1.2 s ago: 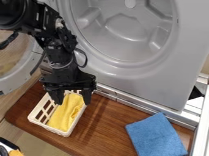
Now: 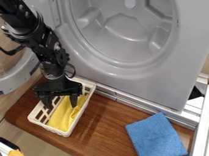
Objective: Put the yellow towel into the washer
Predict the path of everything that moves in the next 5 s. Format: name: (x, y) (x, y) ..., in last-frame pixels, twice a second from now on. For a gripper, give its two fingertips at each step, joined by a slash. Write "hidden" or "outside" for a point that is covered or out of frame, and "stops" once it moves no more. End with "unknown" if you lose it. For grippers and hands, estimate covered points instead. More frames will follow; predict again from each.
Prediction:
yellow towel: (66, 112) (66, 113) (65, 114) (64, 112) (62, 102) (66, 89) (94, 71) (112, 58) (125, 48) (124, 51) (125, 52)
black robot gripper: (50, 109)/(74, 107) (53, 111)/(70, 110) (56, 113)/(66, 113) (58, 113)/(63, 113) (55, 102)/(60, 101) (59, 89)/(64, 89) (87, 71)/(92, 70) (108, 58)/(112, 58) (123, 49)/(127, 49) (118, 54)/(131, 52) (111, 49)/(133, 46)

